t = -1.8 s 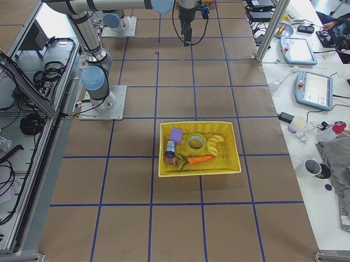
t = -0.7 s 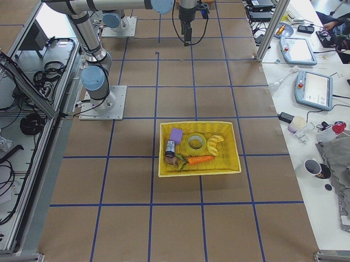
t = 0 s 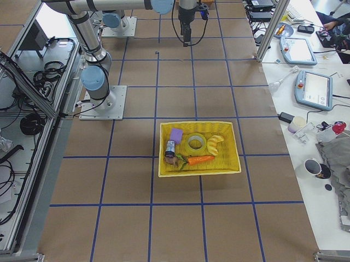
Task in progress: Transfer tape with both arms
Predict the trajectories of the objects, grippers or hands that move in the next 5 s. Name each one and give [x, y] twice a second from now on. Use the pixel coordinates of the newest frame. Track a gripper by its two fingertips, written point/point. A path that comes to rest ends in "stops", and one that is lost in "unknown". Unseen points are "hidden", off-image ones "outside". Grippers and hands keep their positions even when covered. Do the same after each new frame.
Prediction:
yellow tape roll: [196, 144] [196, 144] [196, 144] [196, 144] [196, 144] [196, 144] [196, 144] [196, 145] [195, 148] [202, 123] [208, 89]
robot's right gripper: [183, 36]/[185, 46] [183, 36]/[185, 47] [184, 37]/[186, 48] [192, 50]/[192, 61] [201, 89]/[200, 103] [209, 121]/[206, 135] [205, 131]/[200, 143] [199, 134]/[194, 145] [199, 138]/[197, 142] [205, 121]/[204, 124] [209, 80]/[209, 83]

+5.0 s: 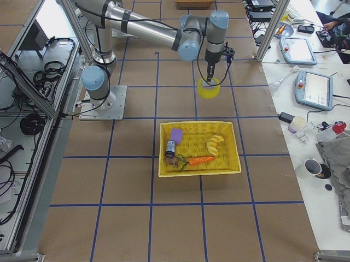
yellow tape roll: [208, 88] [208, 66] [205, 57] [203, 57] stops
robot's left gripper: outside outside outside outside outside outside outside [200, 17]/[202, 24] [204, 36]/[205, 43] [204, 45]/[205, 52] [201, 51]/[202, 55]
robot's right gripper: [209, 79]/[209, 82] [209, 52]/[209, 54] [207, 50]/[207, 52] [204, 49]/[203, 52] [205, 45]/[204, 51] [208, 36]/[208, 46] [196, 36]/[199, 46] [188, 35]/[190, 45] stops

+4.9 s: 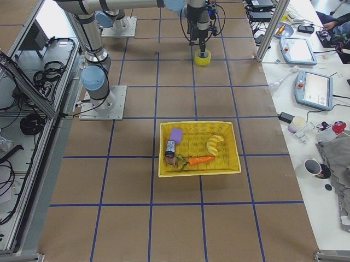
yellow tape roll: [202, 57] [205, 48] hidden hidden hidden hidden hidden hidden hidden hidden hidden
robot's left gripper: [201, 51]/[202, 55] [204, 46]/[204, 48] [207, 24]/[208, 26] outside outside outside outside outside outside outside outside

